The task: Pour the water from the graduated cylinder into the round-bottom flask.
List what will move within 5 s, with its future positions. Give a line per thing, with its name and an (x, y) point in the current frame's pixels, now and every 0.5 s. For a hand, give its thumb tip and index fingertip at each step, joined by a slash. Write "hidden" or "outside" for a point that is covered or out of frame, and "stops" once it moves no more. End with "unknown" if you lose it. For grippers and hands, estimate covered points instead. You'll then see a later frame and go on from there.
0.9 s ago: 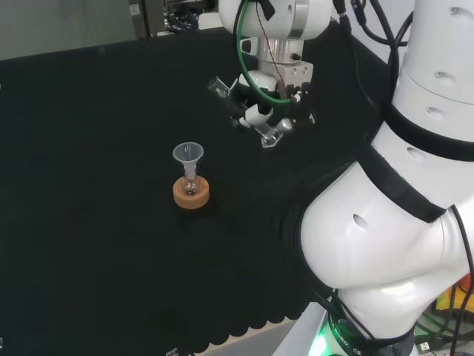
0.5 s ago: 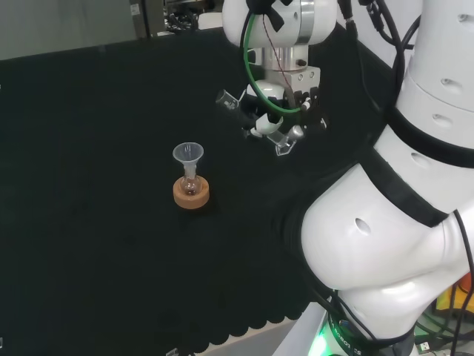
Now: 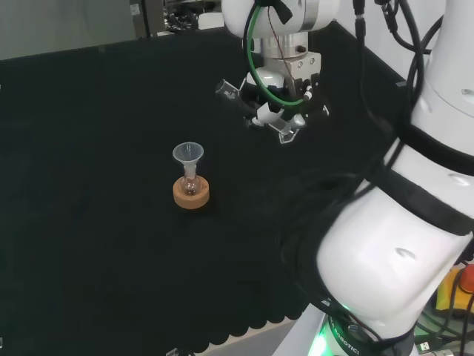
clear glass graduated cylinder: (255, 110) (249, 119) (243, 129) (245, 136) (253, 139) (250, 140) (244, 141) (238, 141) stops
five-fingered robot hand: (255, 122)/(246, 118) (250, 131)/(241, 128) (245, 140)/(236, 138) (248, 148)/(238, 145) (256, 151)/(246, 147) (253, 152)/(244, 148) (246, 153)/(238, 150) (241, 153)/(233, 150) (239, 154)/(231, 149) (242, 151)/(233, 147) (241, 150)/(233, 146)

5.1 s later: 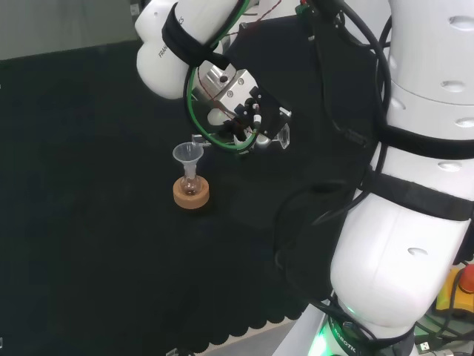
clear glass graduated cylinder: (238, 138) (237, 136) (239, 134) (241, 131) (243, 129) (242, 129) (241, 128) (240, 129) (240, 129) (240, 129) (239, 125)
five-fingered robot hand: (241, 150)/(233, 146) (238, 146)/(230, 144) (241, 143)/(232, 142) (243, 141)/(234, 139) (245, 139)/(235, 136) (244, 139)/(234, 136) (243, 139)/(233, 136) (243, 139)/(233, 136) (242, 139)/(233, 136) (241, 139)/(233, 136) (240, 137)/(231, 133)

